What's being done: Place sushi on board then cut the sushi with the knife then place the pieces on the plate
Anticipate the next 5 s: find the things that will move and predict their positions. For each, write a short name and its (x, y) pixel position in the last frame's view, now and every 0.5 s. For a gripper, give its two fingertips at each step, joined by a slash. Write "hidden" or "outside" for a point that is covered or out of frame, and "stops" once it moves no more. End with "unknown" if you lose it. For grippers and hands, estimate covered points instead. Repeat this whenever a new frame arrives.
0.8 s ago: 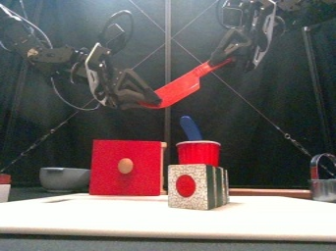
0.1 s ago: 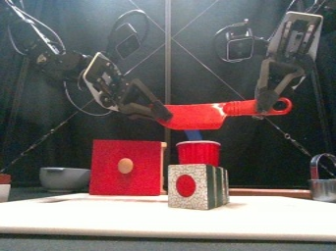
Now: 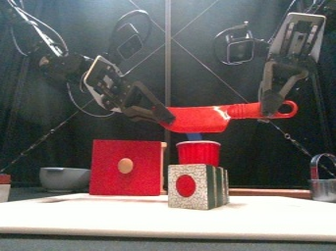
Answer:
red plastic knife: (221, 116) (226, 114) (223, 133) (231, 141) (242, 148) (244, 158) (240, 157) (237, 148) (239, 144) (244, 144) (237, 142)
robot's left gripper: (169, 116)/(168, 115) (173, 118)/(172, 117) (163, 126)/(161, 125) (168, 128)/(166, 126) (176, 143)/(174, 143) (172, 155)/(170, 156) (168, 163)/(165, 164) (159, 145)/(156, 145) (161, 143)/(157, 143) (162, 149)/(158, 149) (160, 157)/(156, 157)
robot's right gripper: (273, 101)/(269, 111) (277, 104)/(277, 105) (269, 137)/(268, 138) (284, 130)/(284, 131) (308, 142)/(307, 142) (309, 146)/(309, 146) (301, 142)/(301, 143) (299, 121)/(299, 122) (299, 124)/(298, 124) (301, 132)/(301, 133) (300, 134)/(300, 134)

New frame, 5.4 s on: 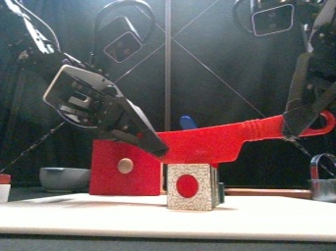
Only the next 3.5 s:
red plastic knife: (232, 140) (237, 145) (235, 152) (233, 153) (230, 139) (231, 156) (229, 145) (227, 106)
robot's left gripper: (158, 147)/(154, 147) (156, 150)/(152, 150) (154, 147)/(150, 147) (153, 169)/(148, 169) (143, 136)/(137, 134) (141, 157)/(134, 157) (138, 155)/(132, 155) (169, 88)/(157, 76)
robot's right gripper: (292, 120)/(292, 120) (302, 131)/(302, 132) (301, 129)/(301, 130) (306, 158)/(306, 159) (301, 115)/(301, 116) (307, 137)/(306, 138) (303, 139)/(303, 140) (296, 100)/(296, 101)

